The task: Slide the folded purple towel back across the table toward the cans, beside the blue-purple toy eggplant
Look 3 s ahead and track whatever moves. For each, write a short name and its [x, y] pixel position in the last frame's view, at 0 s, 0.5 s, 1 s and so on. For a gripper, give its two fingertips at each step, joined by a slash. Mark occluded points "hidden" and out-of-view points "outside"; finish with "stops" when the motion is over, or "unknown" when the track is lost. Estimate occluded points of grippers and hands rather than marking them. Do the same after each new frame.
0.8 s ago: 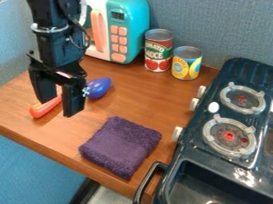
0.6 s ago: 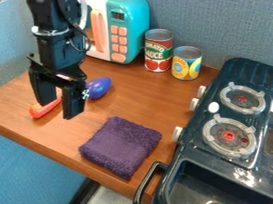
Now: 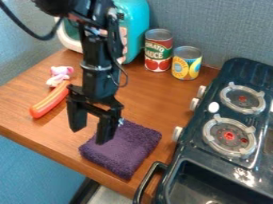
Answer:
folded purple towel: [121, 147] [121, 146] [124, 138] [131, 120] [143, 106] [142, 110] [142, 110]
black robot gripper: [78, 129]/[104, 142] [87, 139]/[113, 150] [97, 137]/[123, 146] [110, 117]/[137, 125] [127, 104]/[151, 111] [122, 96]/[149, 104] [101, 75]/[129, 80]

